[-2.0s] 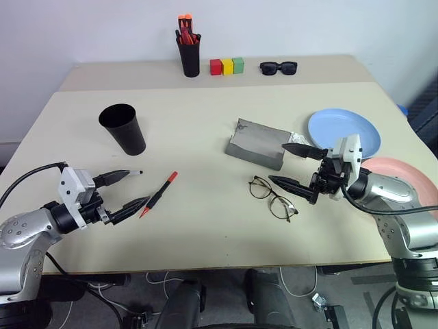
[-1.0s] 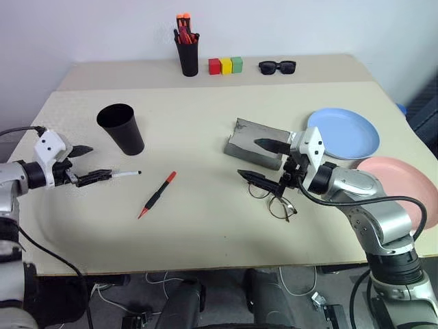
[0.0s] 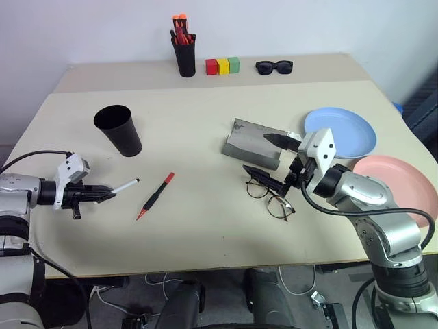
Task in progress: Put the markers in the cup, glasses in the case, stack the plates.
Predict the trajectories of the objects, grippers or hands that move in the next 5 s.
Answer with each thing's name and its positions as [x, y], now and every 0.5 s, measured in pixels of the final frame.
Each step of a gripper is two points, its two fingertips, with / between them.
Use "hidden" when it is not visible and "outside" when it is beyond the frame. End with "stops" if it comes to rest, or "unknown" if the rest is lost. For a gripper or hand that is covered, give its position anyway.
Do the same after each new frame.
white marker with black cap: [119, 189] [111, 110] [107, 49] [103, 80] hidden hidden hidden hidden hidden hidden hidden
red and black pen: [157, 195] [157, 195] [157, 195] [157, 195] [157, 195] [157, 195] [157, 195] [157, 195] [154, 136] [139, 75] [113, 72]
left gripper: [113, 190]/[116, 194] [107, 114]/[113, 117] [105, 58]/[113, 59] [101, 86]/[108, 86] [94, 89]/[120, 92] [152, 105]/[176, 123] [147, 171]/[171, 182] [149, 191]/[172, 199] [148, 138]/[162, 141] [136, 81]/[142, 80] [111, 79]/[119, 78]
right gripper: [263, 136]/[242, 166] [257, 141]/[241, 171] [253, 144]/[240, 173] [256, 141]/[241, 171] [257, 137]/[242, 168] stops

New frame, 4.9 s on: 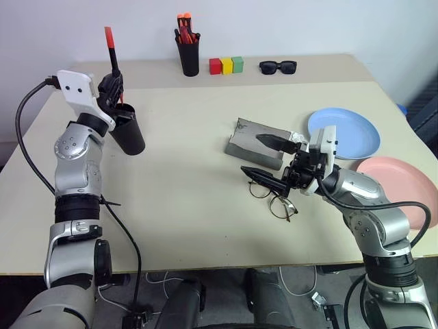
red and black pen: [115, 67] [105, 90] [131, 127] stops
grey glasses case: [257, 144] [257, 144] [257, 144] [257, 144] [257, 144] [257, 144] [255, 144] [242, 150] [225, 152] [213, 159] [207, 164]
left gripper: [113, 74]/[120, 73] [104, 97]/[111, 96] [96, 94]/[129, 98] [133, 86]/[163, 98] [180, 114]/[201, 133] [178, 129]/[197, 147] [179, 130]/[199, 147] [177, 130]/[197, 147] [175, 128]/[195, 146] stops
right gripper: [255, 136]/[240, 167] [256, 137]/[241, 168] [256, 137]/[241, 167] [263, 130]/[244, 157] [271, 123]/[248, 146] [251, 136]/[237, 157] [249, 151]/[245, 156] [237, 154]/[234, 159] [222, 161]/[220, 168] [210, 167]/[209, 176] [210, 160]/[210, 182]

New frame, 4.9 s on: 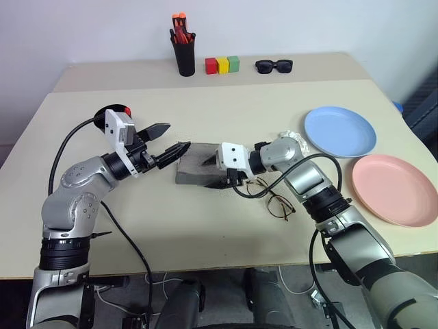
round-framed eyeglasses: [272, 197] [272, 197] [272, 197] [272, 197] [273, 197] [273, 197] [274, 197] [272, 192] [230, 165] [195, 151] [206, 168]
left gripper: [170, 125]/[191, 143] [184, 131]/[201, 153] [203, 137]/[214, 163] [227, 142]/[230, 171] [216, 153]/[218, 183] [200, 156]/[204, 187] [183, 159]/[190, 192] [175, 160]/[184, 192] [171, 160]/[181, 192] [167, 163]/[178, 195] [167, 163]/[180, 195]
right gripper: [201, 164]/[203, 186] [245, 140]/[237, 163] [273, 137]/[258, 160] [292, 150]/[272, 171] [289, 163]/[272, 182] [283, 174]/[271, 187] [276, 185]/[271, 192] [273, 185]/[270, 188] [232, 158]/[229, 161] [198, 146]/[195, 149] [209, 160]/[202, 169]

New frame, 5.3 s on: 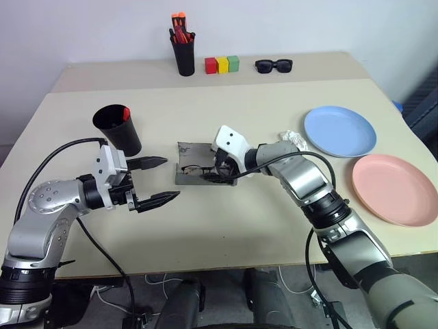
grey glasses case: [207, 164] [207, 164] [201, 165] [200, 165] [200, 166] [199, 167] [196, 175] [198, 176] stops
round-framed eyeglasses: [206, 171] [206, 171] [201, 172] [200, 173] [199, 173] [199, 173] [197, 173] hidden hidden hidden hidden
pink plate: [398, 191] [398, 191] [398, 191] [398, 191] [398, 191] [398, 191] [398, 191] [398, 191] [398, 191] [399, 190] [387, 160]
left gripper: [168, 160]/[181, 192] [172, 123]/[190, 149] [176, 142]/[190, 170] [173, 152]/[186, 181] [174, 151]/[187, 180] [175, 151]/[189, 181] [176, 151]/[189, 181] [175, 149]/[189, 178] [178, 145]/[191, 175] [183, 144]/[194, 174] [184, 144]/[195, 174]
right gripper: [214, 158]/[199, 176] [224, 122]/[214, 134] [223, 126]/[222, 130] [223, 131]/[221, 136] [230, 126]/[228, 130] [221, 139]/[219, 142] [209, 156]/[207, 158] [247, 136]/[235, 148] [328, 149]/[305, 165] [363, 186]/[351, 195] [354, 168]/[351, 173]

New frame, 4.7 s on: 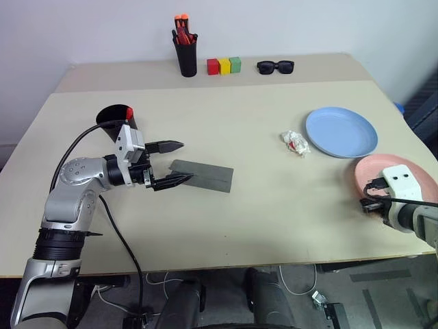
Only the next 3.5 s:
pink plate: [399, 190] [379, 141] [352, 125] [341, 128] stops
crumpled white and red paper: [296, 143] [296, 143] [296, 143] [295, 142] [288, 140] [311, 124] [333, 118] [336, 121]
left gripper: [184, 145]/[194, 174] [184, 144]/[195, 174] [180, 148]/[193, 178] [178, 148]/[191, 178] [178, 146]/[191, 176] [178, 145]/[191, 175] [166, 153]/[181, 182] [150, 167]/[167, 194]
right gripper: [363, 197]/[360, 202] [348, 149]/[345, 154] [327, 123]/[315, 133] [306, 124]/[288, 137] [292, 132]/[283, 140] [315, 120]/[306, 130] [295, 131]/[285, 153] [259, 157]/[254, 189]

